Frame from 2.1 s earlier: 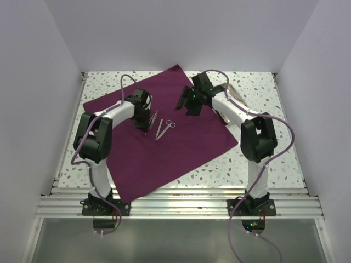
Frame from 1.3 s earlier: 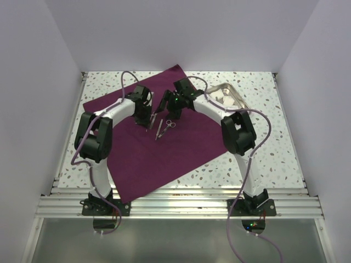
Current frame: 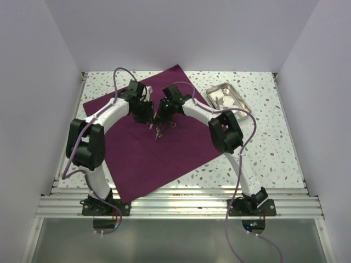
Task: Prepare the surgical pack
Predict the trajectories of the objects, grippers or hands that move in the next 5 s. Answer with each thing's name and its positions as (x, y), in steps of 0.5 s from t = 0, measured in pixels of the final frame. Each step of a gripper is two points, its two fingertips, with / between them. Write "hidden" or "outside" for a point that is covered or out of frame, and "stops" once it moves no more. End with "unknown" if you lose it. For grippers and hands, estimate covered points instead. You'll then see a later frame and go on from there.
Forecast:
steel hemostat clamp: (160, 122) (193, 114) (226, 106) stops
robot's left gripper: (146, 123)/(154, 123) (142, 122)/(150, 122) (144, 122)/(152, 121) (152, 127)/(160, 127) (155, 124)/(162, 125) (155, 127)/(160, 128) (155, 135)/(160, 136) (156, 138)/(160, 140) (158, 141)/(162, 142) (159, 136)/(164, 138) (163, 130)/(167, 132)
robot's right gripper: (155, 122)/(155, 122) (224, 85)/(224, 85) (230, 97)/(230, 97) (229, 106)/(232, 104) (226, 103)/(237, 100) (222, 95)/(234, 96) (214, 108)/(227, 108) (213, 107)/(226, 107) stops

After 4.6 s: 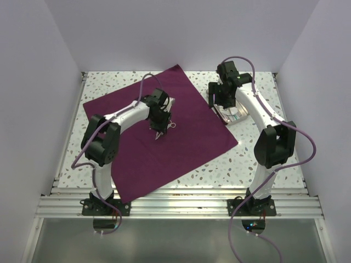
steel scissors: (166, 129) (166, 129) (166, 129) (166, 129) (166, 129) (166, 129) (166, 129) (167, 129) (168, 129) (170, 128) (174, 127)
robot's left gripper: (161, 132)/(166, 133) (163, 128)/(168, 129) (163, 128)/(167, 130) (164, 128)/(165, 129) (169, 125)/(169, 125) (161, 135)/(165, 136) (157, 139)/(161, 141) (156, 141)/(160, 142) (159, 140)/(160, 140) (162, 139)/(162, 139) (167, 135)/(167, 135)
robot's right gripper: (211, 107)/(224, 107) (210, 107)/(223, 108) (210, 107)/(223, 108) (202, 109)/(215, 109) (190, 111)/(203, 114) (190, 114)/(202, 118) (190, 116)/(203, 119) (191, 118)/(203, 122) (191, 120)/(203, 123) (189, 120)/(201, 124) (177, 125)/(188, 133)

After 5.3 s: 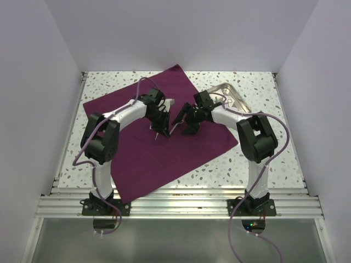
steel scissors: (177, 127) (181, 119) (191, 108) (204, 107) (216, 106) (228, 106) stops
steel tweezers: (159, 129) (159, 129) (159, 129) hidden hidden hidden hidden (158, 129) (160, 127) (163, 125) (184, 116)
robot's left gripper: (169, 136)/(169, 136) (170, 135)/(171, 135) (154, 121)/(161, 120) (149, 122)/(158, 123) (153, 130)/(157, 130) (155, 135)/(158, 136) (155, 136)/(158, 137) (157, 136)/(157, 136) (158, 132)/(158, 132) (161, 131)/(161, 131) (155, 119)/(161, 119)
robot's right gripper: (172, 125)/(181, 133) (171, 128)/(172, 129) (192, 104)/(192, 104) (233, 101)/(233, 101) (226, 104)/(236, 101) (218, 96)/(232, 96) (212, 98)/(226, 98) (183, 109)/(193, 111) (166, 117)/(174, 123) (157, 124)/(162, 128) (175, 118)/(175, 118)

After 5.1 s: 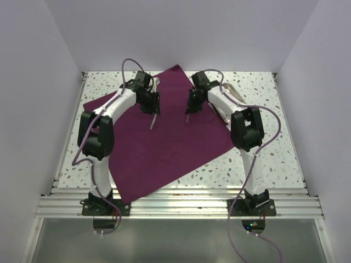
steel tweezers: (189, 114) (223, 105) (223, 108) stops
robot's left gripper: (153, 114)/(160, 114) (147, 117)/(155, 117) (149, 117)/(157, 118) (154, 110)/(160, 111) (157, 110)/(158, 111) (157, 110)/(157, 110) (157, 103)/(157, 103) (157, 108)/(157, 108) (153, 119)/(157, 119) (154, 122)/(159, 122) (153, 122)/(158, 123)
robot's right gripper: (187, 113)/(187, 113) (229, 97)/(230, 97) (225, 100)/(234, 99) (220, 102)/(229, 101) (219, 102)/(228, 101) (213, 103)/(223, 102) (180, 105)/(190, 109) (159, 115)/(167, 117) (172, 113)/(182, 115) (181, 106)/(191, 108) (181, 107)/(191, 110)

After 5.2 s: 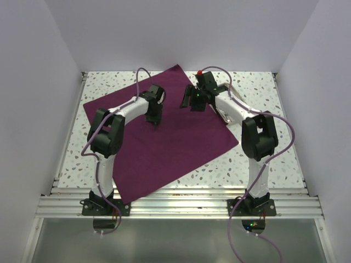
robot's left gripper: (154, 123)/(158, 123) (156, 122)/(156, 122) (159, 123)/(159, 123) (160, 124)/(161, 124) (158, 123)/(163, 123) (159, 108)/(164, 108) (161, 111)/(165, 111) (162, 111)/(164, 111) (162, 111)/(162, 111) stops
robot's right gripper: (181, 107)/(191, 110) (171, 110)/(181, 114) (167, 113)/(176, 118) (166, 113)/(175, 118) (167, 115)/(175, 120) (185, 104)/(193, 109) (185, 109)/(194, 114) (185, 109)/(194, 114) (183, 110)/(193, 114) (170, 115)/(178, 118) (160, 121)/(169, 123)

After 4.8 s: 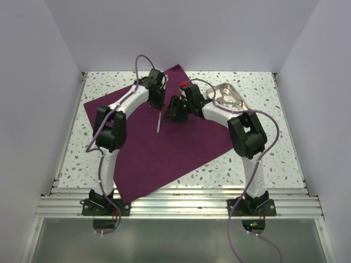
steel scalpel handle: (159, 121) (159, 124) (156, 127) (155, 127) stops
robot's left gripper: (161, 109)/(161, 109) (161, 110)/(161, 110) (160, 112)/(160, 112) (149, 114)/(156, 114) (146, 116)/(153, 115) (144, 119)/(151, 118) (147, 121)/(154, 119) (148, 122)/(151, 121) (149, 121)/(149, 121) (147, 121)/(150, 120) (150, 121)/(153, 120)
robot's right gripper: (164, 117)/(172, 120) (157, 121)/(165, 123) (155, 124)/(156, 124) (159, 125)/(160, 126) (173, 114)/(179, 114) (183, 126)/(189, 126) (188, 124)/(194, 124) stops

